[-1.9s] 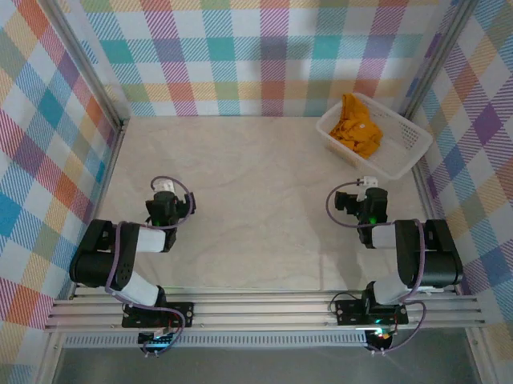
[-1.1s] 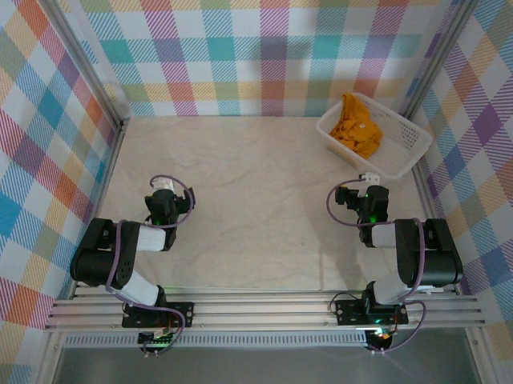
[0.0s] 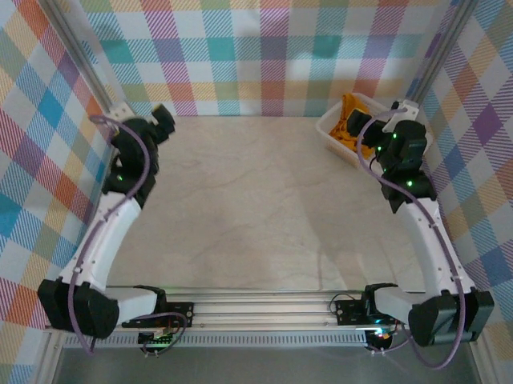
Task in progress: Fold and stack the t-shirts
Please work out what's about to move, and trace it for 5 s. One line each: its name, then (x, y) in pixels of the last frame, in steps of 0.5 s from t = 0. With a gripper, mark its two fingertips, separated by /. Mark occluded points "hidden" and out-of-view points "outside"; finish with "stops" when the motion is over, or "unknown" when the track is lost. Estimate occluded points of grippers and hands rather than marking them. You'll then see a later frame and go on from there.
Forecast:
orange t-shirt: (357, 128) (357, 128) (355, 128) (361, 121) (330, 116) (294, 134) (269, 165) (245, 195) (244, 199) (250, 197) (255, 197)
robot's left gripper: (128, 129)/(157, 111) (201, 138)/(222, 127) (228, 138)/(248, 131) (230, 134)/(249, 127) (220, 135)/(241, 127) (184, 151)/(207, 141) (189, 225)/(211, 217) (221, 220)/(234, 217) (182, 227)/(183, 227) (212, 190)/(228, 180) (248, 190)/(259, 183)
robot's right gripper: (359, 112)/(389, 121) (363, 111)/(382, 127) (357, 131)/(364, 139) (369, 115)/(371, 116) (364, 65)/(366, 66) (229, 162)/(244, 159) (280, 173)/(297, 176) (288, 202)/(297, 205) (303, 178)/(304, 179) (307, 173)/(308, 173) (307, 158)/(307, 158)

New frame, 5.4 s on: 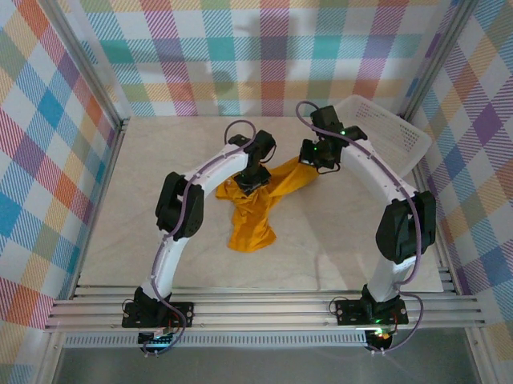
orange t-shirt: (258, 198) (259, 198) (243, 202) (233, 204) (233, 204) (233, 204) (234, 195) (226, 210) (226, 211) (225, 211) (228, 203)
robot's left gripper: (252, 193)/(260, 188) (236, 189)/(237, 189) (182, 208)/(182, 208) (175, 211)/(187, 206) (221, 239)/(234, 241) (225, 240)/(226, 240) (161, 208)/(162, 207) (139, 234)/(140, 233) (142, 234)/(142, 233) stops
robot's right gripper: (307, 160)/(307, 160) (314, 163)/(314, 163) (315, 161)/(315, 161) (308, 174)/(309, 174) (308, 176)/(308, 176) (309, 179)/(309, 179) (315, 176)/(315, 176) (321, 185)/(332, 192) (307, 225)/(316, 228) (311, 224)/(311, 224) (303, 168)/(303, 168)

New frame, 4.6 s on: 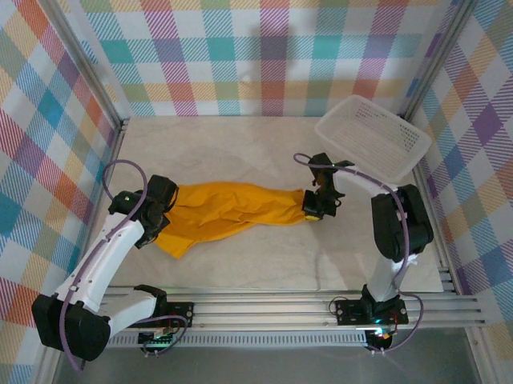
orange t-shirt: (224, 210) (229, 201) (232, 190) (232, 193) (234, 205) (235, 211) (236, 211) (241, 204) (240, 177) (220, 156) (211, 153)
robot's left gripper: (143, 232)/(143, 231) (143, 231)/(144, 231) (143, 230)/(144, 229) (142, 230)/(143, 230) (144, 227)/(145, 226) (143, 227)/(143, 227) (144, 227)/(145, 227) (146, 227)/(146, 227) (136, 140)/(137, 139) (52, 99)/(52, 98) (109, 77)/(109, 77)
robot's right gripper: (310, 217)/(310, 217) (299, 151)/(300, 151) (296, 148)/(296, 148) (315, 155)/(315, 155) (322, 202)/(323, 202) (316, 189)/(329, 194) (318, 227)/(331, 230) (324, 218)/(324, 218) (314, 117)/(314, 117) (343, 88)/(343, 88) (288, 67)/(288, 67)

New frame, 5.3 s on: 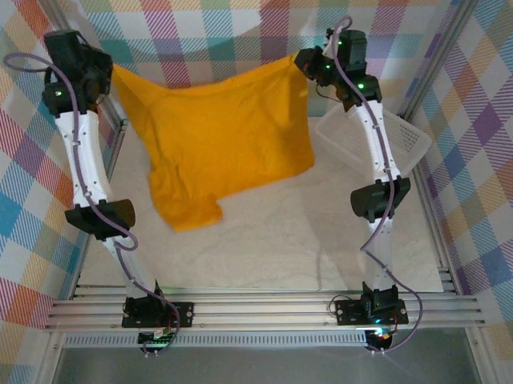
orange t-shirt: (216, 134) (211, 108) (211, 151) (210, 165) (231, 173) (237, 178) (239, 181) (239, 181) (239, 181) (238, 182) (236, 192)
white plastic basket: (374, 138) (374, 138) (374, 138) (374, 138) (374, 138) (377, 137) (381, 136) (386, 137) stops
robot's left gripper: (103, 62)/(104, 61) (83, 94)/(83, 93) (152, 220)/(154, 205) (158, 211)/(160, 205) (182, 219)/(186, 214) (192, 217)/(198, 210) (166, 195)/(170, 188) (172, 261)/(181, 251) (182, 256)/(182, 255) (179, 255)/(180, 255) (175, 268)/(176, 268)
robot's right gripper: (296, 58)/(296, 58) (338, 61)/(338, 61) (318, 183)/(326, 191) (278, 178)/(283, 180) (294, 201)/(299, 203) (302, 168)/(312, 171) (320, 142)/(329, 145) (306, 170)/(317, 176) (323, 211)/(334, 219) (329, 221)/(339, 227) (337, 226)/(337, 226)

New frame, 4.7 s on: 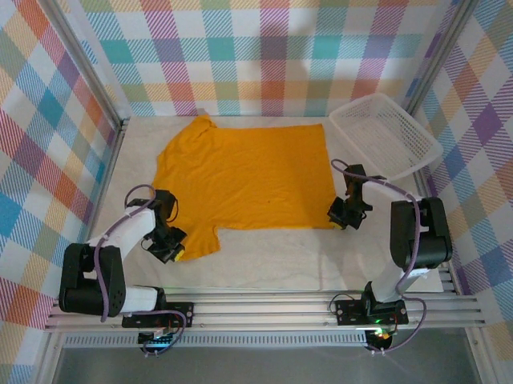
orange t-shirt: (238, 183) (234, 198) (238, 187) (240, 180) (240, 177) (240, 177) (240, 177) (240, 177) (240, 181) (241, 195) (241, 198)
robot's left gripper: (178, 257)/(179, 257) (174, 271)/(175, 270) (174, 205)/(175, 205) (176, 180)/(177, 179) (173, 176)/(173, 176) (173, 177)/(173, 177) (148, 211)/(156, 202) (151, 222)/(156, 211) (143, 218)/(143, 218) (143, 238)/(144, 238) (169, 220)/(178, 207)
robot's right gripper: (333, 224)/(334, 225) (336, 235)/(336, 235) (331, 202)/(332, 202) (328, 191)/(328, 191) (331, 190)/(331, 190) (330, 187)/(331, 188) (326, 189)/(337, 196) (319, 207)/(330, 213) (329, 209)/(329, 209) (336, 228)/(336, 228) (306, 204)/(321, 210)

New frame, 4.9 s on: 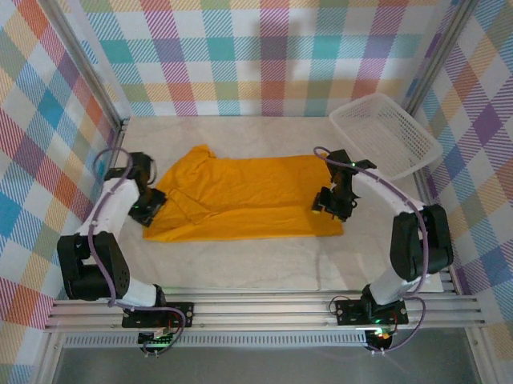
robot's left gripper: (150, 222)/(159, 210) (194, 227)/(199, 218) (201, 211)/(201, 211) (215, 194)/(215, 194) (204, 193)/(214, 188) (178, 229)/(184, 224) (173, 173)/(181, 163) (191, 167)/(197, 155) (203, 167)/(209, 156) (207, 162)/(207, 162) (193, 148)/(193, 148)
robot's right gripper: (318, 212)/(333, 218) (290, 195)/(302, 202) (290, 194)/(301, 201) (290, 191)/(300, 197) (292, 193)/(301, 198) (299, 223)/(307, 226) (293, 183)/(305, 188) (298, 163)/(309, 169) stops

